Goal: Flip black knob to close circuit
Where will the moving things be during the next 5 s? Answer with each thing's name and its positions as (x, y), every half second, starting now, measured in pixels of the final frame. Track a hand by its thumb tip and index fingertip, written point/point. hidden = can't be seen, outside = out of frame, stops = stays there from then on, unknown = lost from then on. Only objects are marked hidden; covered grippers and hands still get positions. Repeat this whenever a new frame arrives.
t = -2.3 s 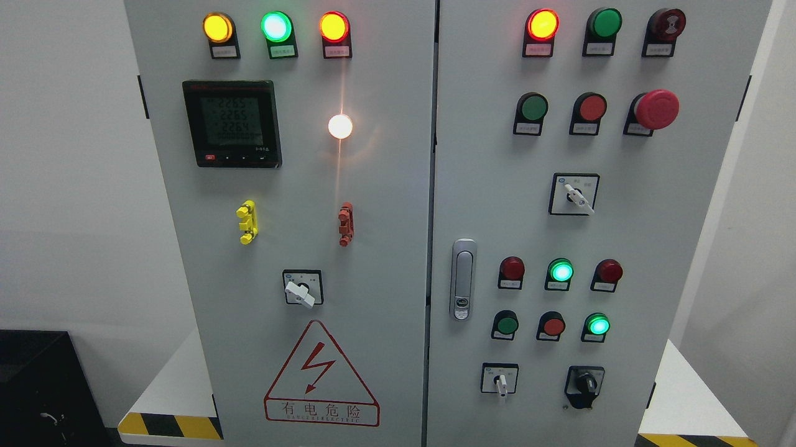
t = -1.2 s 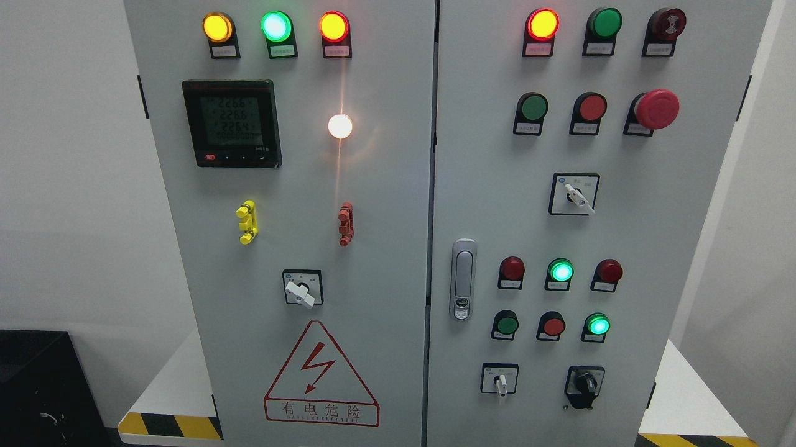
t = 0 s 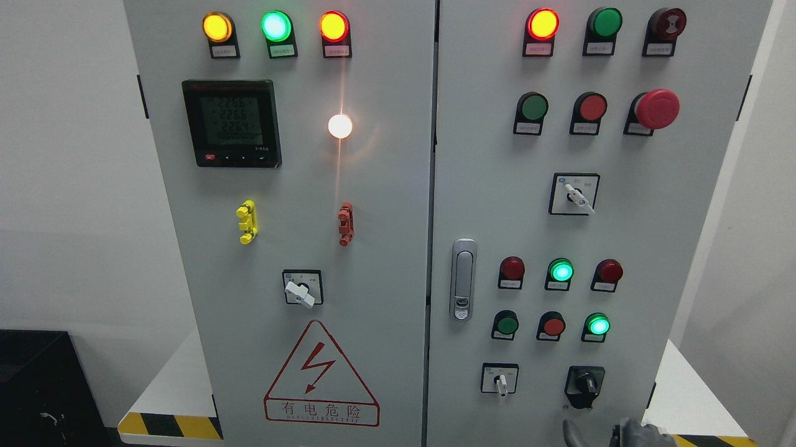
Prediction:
right robot hand: (567, 422)/(617, 427) (572, 412)/(623, 418) (573, 406)/(625, 410) (573, 400)/(626, 404) (574, 398)/(629, 402) (580, 399)/(634, 402) (583, 400)/(637, 402) stops

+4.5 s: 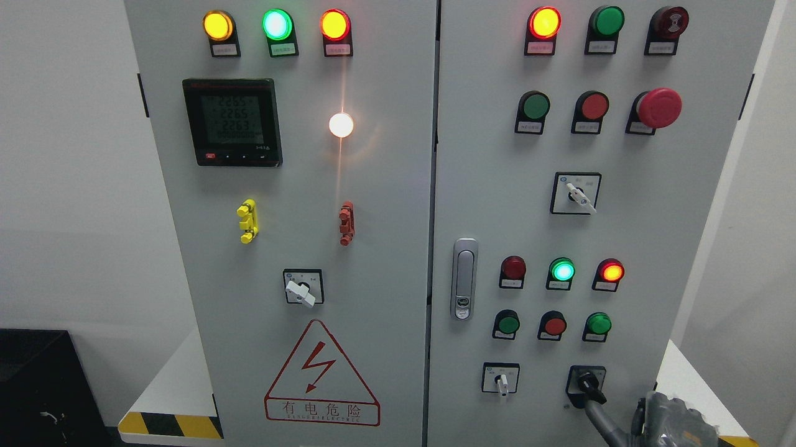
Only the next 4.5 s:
right robot hand: (590, 402)/(643, 400) (588, 402)/(642, 400) (578, 397)/(632, 400) (574, 403)/(627, 406) (571, 407)/(621, 413) (567, 412)/(614, 420) (561, 416)/(582, 423) (572, 438)/(576, 417) (590, 442)/(591, 404) (595, 446)/(601, 411)

